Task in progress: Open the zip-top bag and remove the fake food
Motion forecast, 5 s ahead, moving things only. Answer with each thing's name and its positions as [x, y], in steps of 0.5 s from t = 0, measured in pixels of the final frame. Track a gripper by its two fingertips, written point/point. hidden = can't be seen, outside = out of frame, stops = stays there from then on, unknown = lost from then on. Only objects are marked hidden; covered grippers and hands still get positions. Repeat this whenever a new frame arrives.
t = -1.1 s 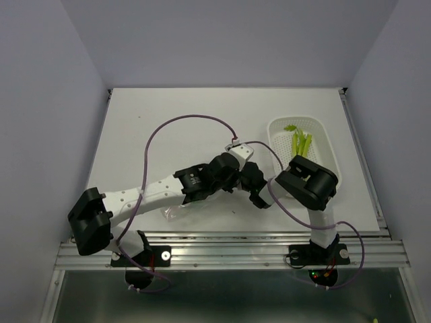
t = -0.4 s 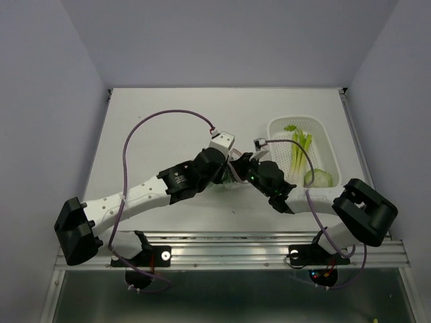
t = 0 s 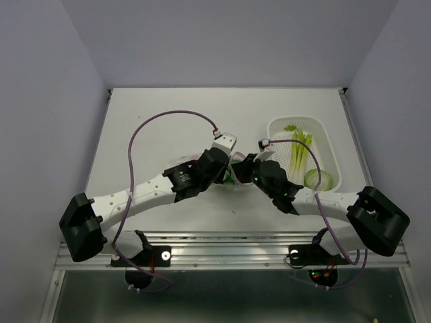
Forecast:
clear zip-top bag with pink dots: [208, 172] [212, 170] [211, 172] [211, 174] [211, 174] [212, 174] [208, 172] [205, 169] [207, 163] [206, 163] [205, 171]
green fake lettuce leaf: [225, 173] [228, 170] [228, 170] [227, 171] [227, 172] [227, 173] [229, 169] [235, 162] [245, 153] [264, 141] [284, 133]
robot's left gripper: [221, 167]/[221, 167] [222, 168]/[223, 169] [193, 161]/[216, 164] [171, 163]/[190, 156] [184, 169]/[200, 161] [197, 167]/[197, 167] [187, 165]/[187, 165] [175, 167]/[175, 167] [172, 167]/[172, 167] [170, 167]/[170, 167] [170, 151]/[170, 151]
robot's right gripper: [230, 164]/[230, 164] [233, 160]/[233, 160] [233, 161]/[233, 161] [231, 164]/[231, 164] [232, 166]/[232, 166] [232, 166]/[232, 166] [233, 165]/[233, 165] [245, 159]/[245, 159] [260, 144]/[260, 144] [275, 122]/[275, 122] [296, 114]/[296, 114]

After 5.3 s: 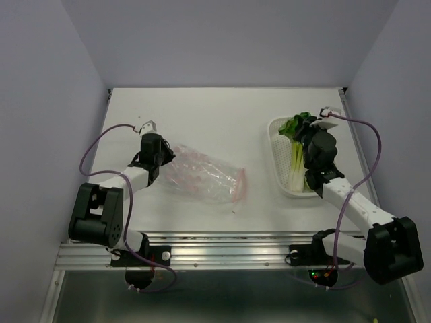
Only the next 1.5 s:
green fake lettuce leaf: [296, 128] [288, 142] [290, 154] [292, 156]
robot's left gripper: [171, 151]/[171, 151] [165, 157]/[172, 153] [153, 156]/[171, 147] [139, 151]/[157, 137]
robot's right gripper: [299, 117]/[299, 117] [289, 137]/[289, 137] [285, 141]/[305, 145] [302, 132]/[324, 143]

